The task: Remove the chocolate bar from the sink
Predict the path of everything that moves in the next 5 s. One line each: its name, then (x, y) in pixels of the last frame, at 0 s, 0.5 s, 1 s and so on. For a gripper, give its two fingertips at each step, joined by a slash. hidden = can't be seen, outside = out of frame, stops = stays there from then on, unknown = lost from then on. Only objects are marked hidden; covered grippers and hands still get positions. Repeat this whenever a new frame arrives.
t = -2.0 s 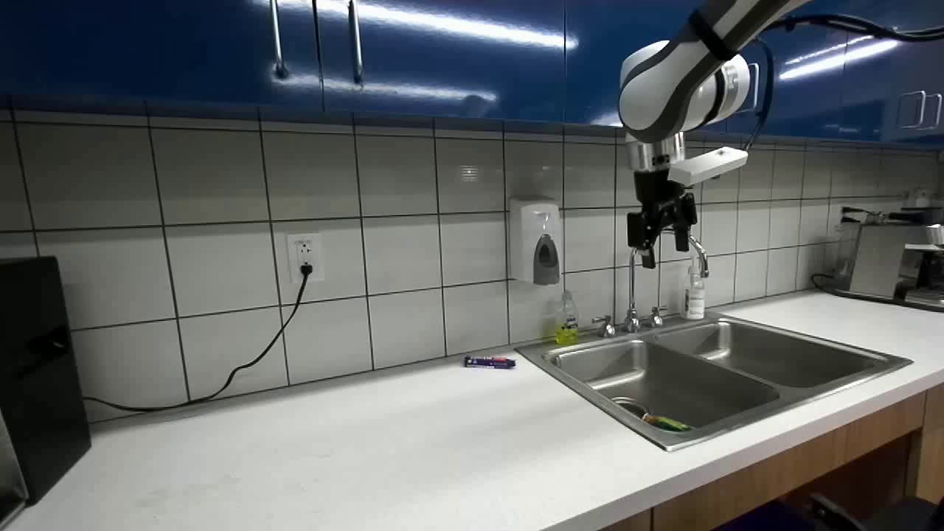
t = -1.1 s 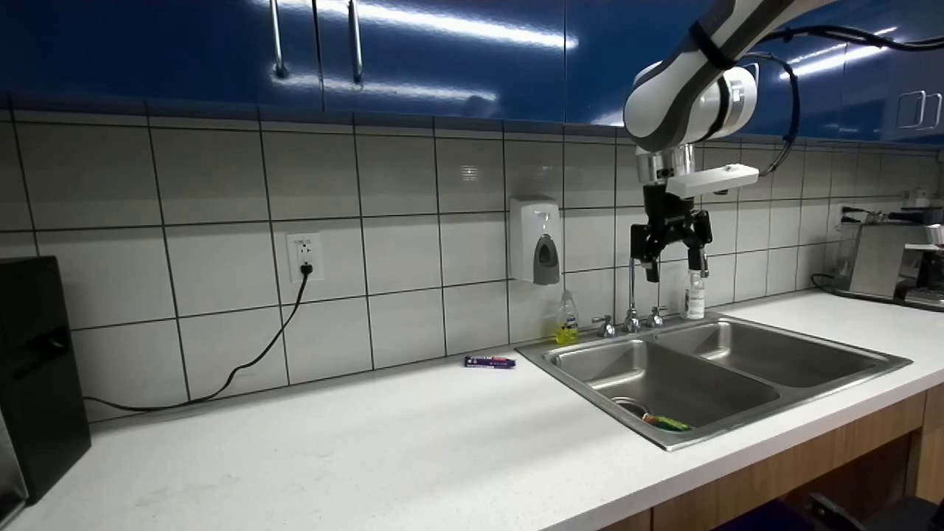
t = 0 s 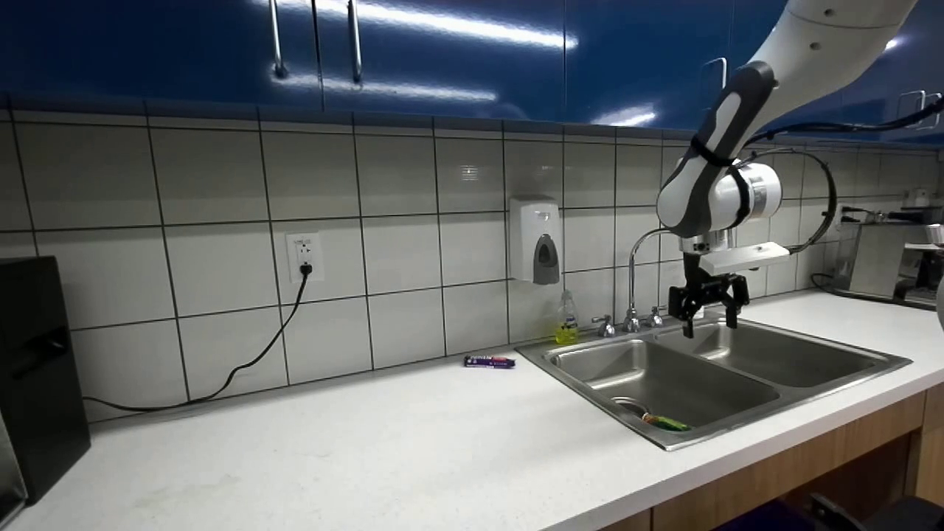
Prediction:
gripper: (729, 326)/(692, 336) (707, 350)/(673, 360) (688, 375)/(659, 386) (695, 398)/(667, 410) (702, 404)/(676, 417) (699, 409)/(677, 423) (691, 413)/(671, 428) (688, 414)/(669, 430) (682, 419)/(664, 436) (687, 421)/(667, 438) (690, 422)/(670, 438)

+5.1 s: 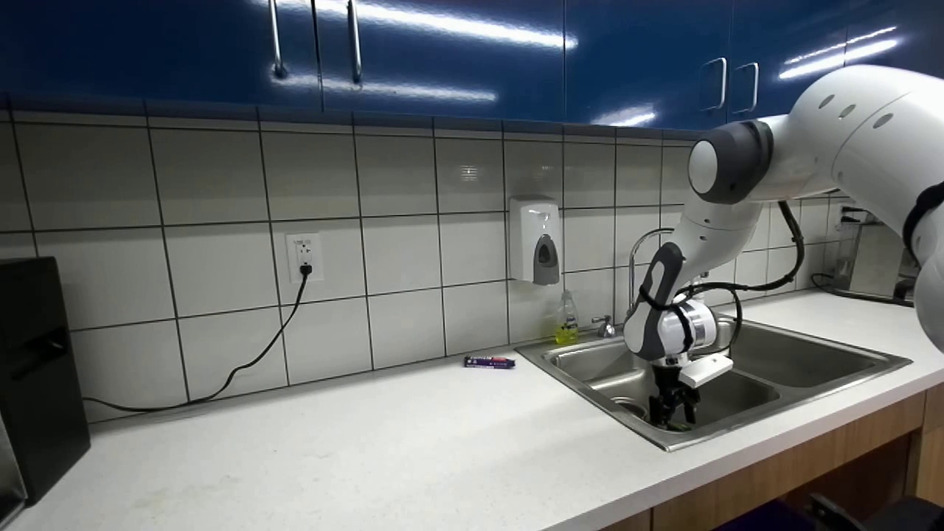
green wrapped chocolate bar: (668, 423) (668, 423) (669, 419) (671, 415) (665, 403) (652, 385) (636, 372) (595, 395) (569, 417) (556, 431) (556, 431)
gripper: (690, 422)/(670, 437) (686, 421)/(666, 436) (680, 429)/(671, 435) (679, 428)/(671, 434) (672, 392)/(663, 398) (664, 370)/(655, 375) (646, 370)/(637, 377) (606, 389)/(600, 399) (569, 420)/(566, 431) (564, 425)/(562, 441) (563, 408)/(557, 437)

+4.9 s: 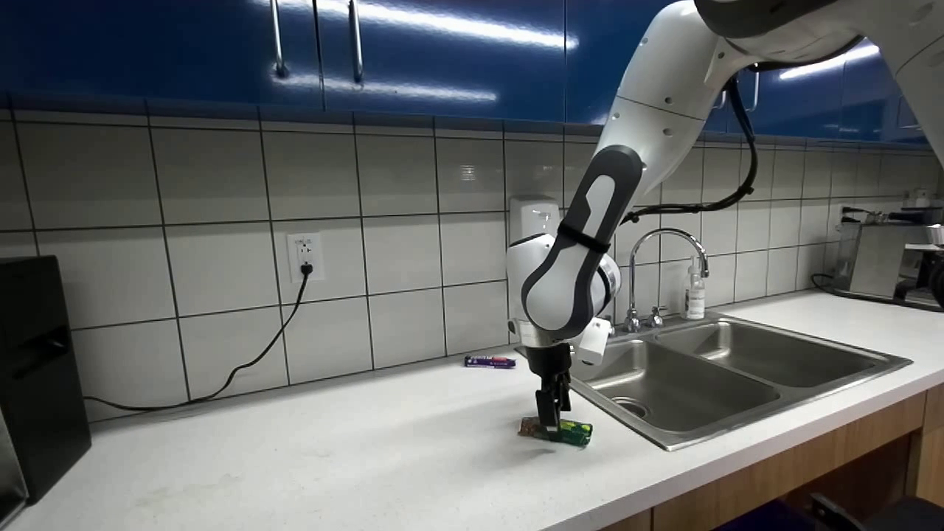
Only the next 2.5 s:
gripper: (563, 411)/(558, 439) (563, 393)/(556, 421) (575, 389)/(552, 412) (591, 387)/(555, 404) (613, 386)/(574, 403) (623, 385)/(584, 403)

